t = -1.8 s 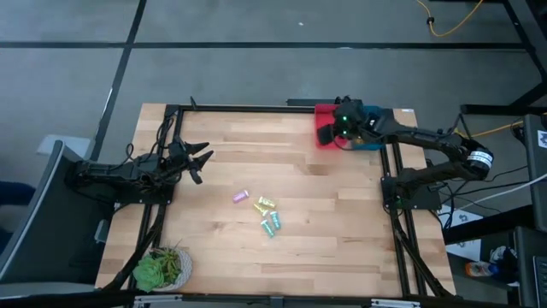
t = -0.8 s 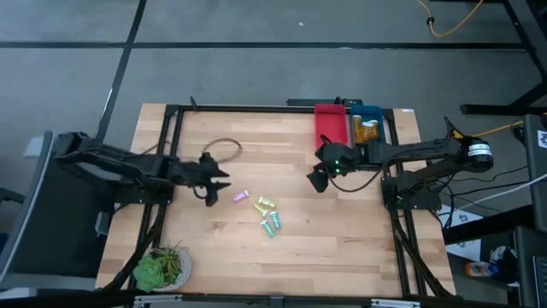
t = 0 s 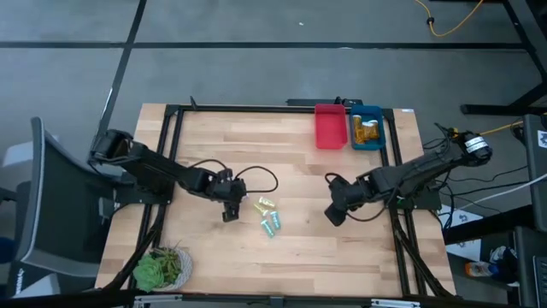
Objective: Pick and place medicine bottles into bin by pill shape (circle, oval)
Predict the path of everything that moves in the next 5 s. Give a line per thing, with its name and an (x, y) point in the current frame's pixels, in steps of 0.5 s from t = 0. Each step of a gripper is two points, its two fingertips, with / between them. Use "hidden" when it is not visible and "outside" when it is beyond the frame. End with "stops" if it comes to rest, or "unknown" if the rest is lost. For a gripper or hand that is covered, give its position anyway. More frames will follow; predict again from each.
purple medicine bottle: (241, 197) hidden hidden (302, 133) (323, 121) (328, 123) (328, 129) (325, 137) stops
robot's left gripper: (240, 194)/(241, 202) (239, 194)/(241, 202) (260, 176)/(261, 179) (304, 137)/(305, 140) (325, 122)/(326, 125) (326, 124)/(327, 128) (327, 125)/(328, 132) (318, 133)/(320, 140) (279, 155)/(278, 162) (252, 178)/(249, 185) (236, 190)/(234, 197)
robot's right gripper: (330, 213)/(338, 205) (331, 216)/(339, 208) (331, 215)/(338, 207) (332, 221)/(340, 212) (336, 229)/(344, 221) stops

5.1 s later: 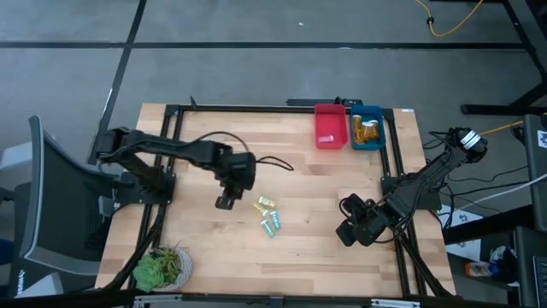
yellow medicine bottle: (267, 203) (267, 203) (267, 203) (267, 203) hidden (312, 133) (325, 125) (324, 127) (322, 131) (321, 133) (320, 136)
robot's left gripper: (243, 192)/(240, 199) (271, 198)/(268, 205) (269, 197)/(267, 204) (267, 194)/(264, 201) (270, 188)/(268, 195) (305, 139)/(304, 145) (326, 117)/(326, 123) (327, 122)/(327, 129) (323, 118)/(324, 126) (295, 137)/(294, 145) (259, 157)/(256, 164)

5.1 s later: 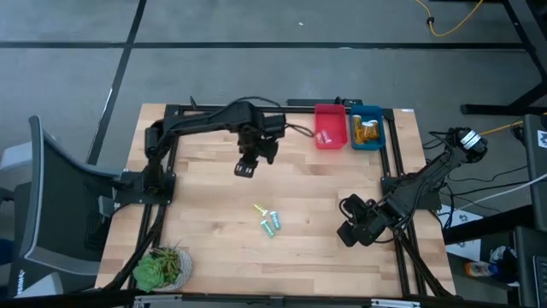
yellow medicine bottle: (261, 210) (261, 210) (261, 210) (261, 210) (261, 210) (261, 210) (303, 157) (329, 123) (338, 116) (337, 116) (332, 118)
robot's left gripper: (254, 160)/(252, 168) (238, 181)/(237, 188) (246, 199)/(244, 207) (257, 200)/(255, 208) (258, 202)/(255, 210) (260, 203)/(258, 208) (299, 157)/(298, 162) (331, 115)/(332, 120) (335, 118)/(335, 122) (334, 115)/(335, 121) (334, 113)/(335, 120)

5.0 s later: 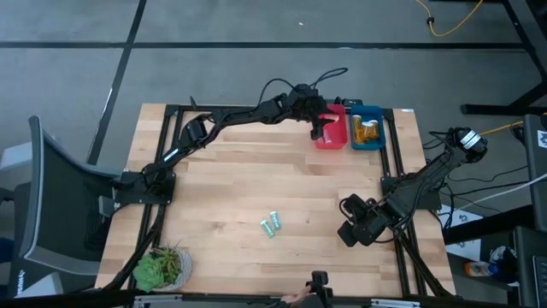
teal medicine bottle: (275, 220) (275, 220) (275, 220) (275, 220) (275, 220) (275, 220) (287, 211) (299, 203) (310, 194) stops
green medicine bottle: (268, 228) (268, 228) (268, 228) (268, 228) (268, 228) (268, 228) (278, 218) (289, 207) (300, 197) stops
robot's left gripper: (334, 113)/(335, 120) (321, 126)/(323, 133) (275, 167)/(273, 174) (256, 190)/(253, 197) (232, 215)/(229, 223) (253, 239)/(249, 246) (267, 231)/(263, 236) (290, 207)/(287, 213) (298, 171)/(295, 177) (261, 153)/(259, 160) (236, 150)/(235, 157)
robot's right gripper: (342, 229)/(350, 221) (342, 229)/(350, 220) (342, 228)/(350, 220) (340, 228)/(348, 220) (337, 227)/(346, 218) (337, 227)/(345, 219) (338, 228)/(346, 220) (338, 228)/(346, 220) (338, 228)/(346, 220) (329, 212)/(338, 205) (315, 203)/(326, 200)

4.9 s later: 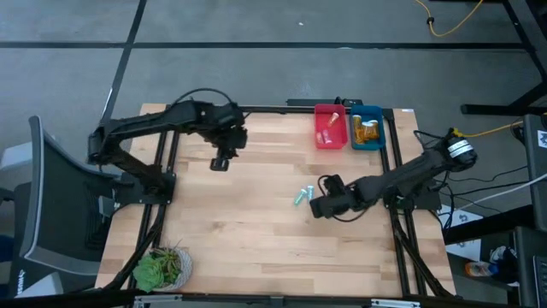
teal medicine bottle: (310, 194) hidden hidden hidden hidden hidden hidden (338, 132) stops
robot's right gripper: (318, 205)/(329, 201) (307, 197)/(319, 193) (311, 191)/(322, 187) (313, 189)/(319, 186) (326, 161)/(332, 158) (331, 129)/(337, 126) (333, 123)/(341, 120) (315, 147)/(324, 139) (299, 185)/(301, 173) (303, 204)/(300, 192) (303, 201)/(302, 193)

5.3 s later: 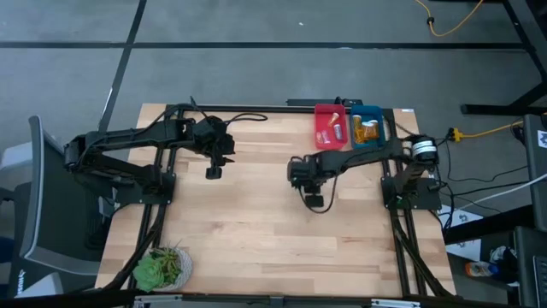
robot's left gripper: (235, 154)/(234, 161) (235, 154)/(234, 161) (238, 152)/(237, 159) (238, 152)/(237, 159) (237, 152)/(236, 159) (222, 158)/(222, 165) (221, 157)/(222, 164) (222, 162)/(222, 169) stops
robot's right gripper: (306, 189)/(306, 184) (326, 124)/(331, 120) (330, 115)/(335, 113) (322, 113)/(329, 109) (319, 118)/(327, 113) (343, 136)/(350, 129) (342, 157)/(345, 149) (342, 158)/(345, 150) (342, 158)/(345, 150) (342, 163)/(344, 153) (336, 171)/(336, 161)

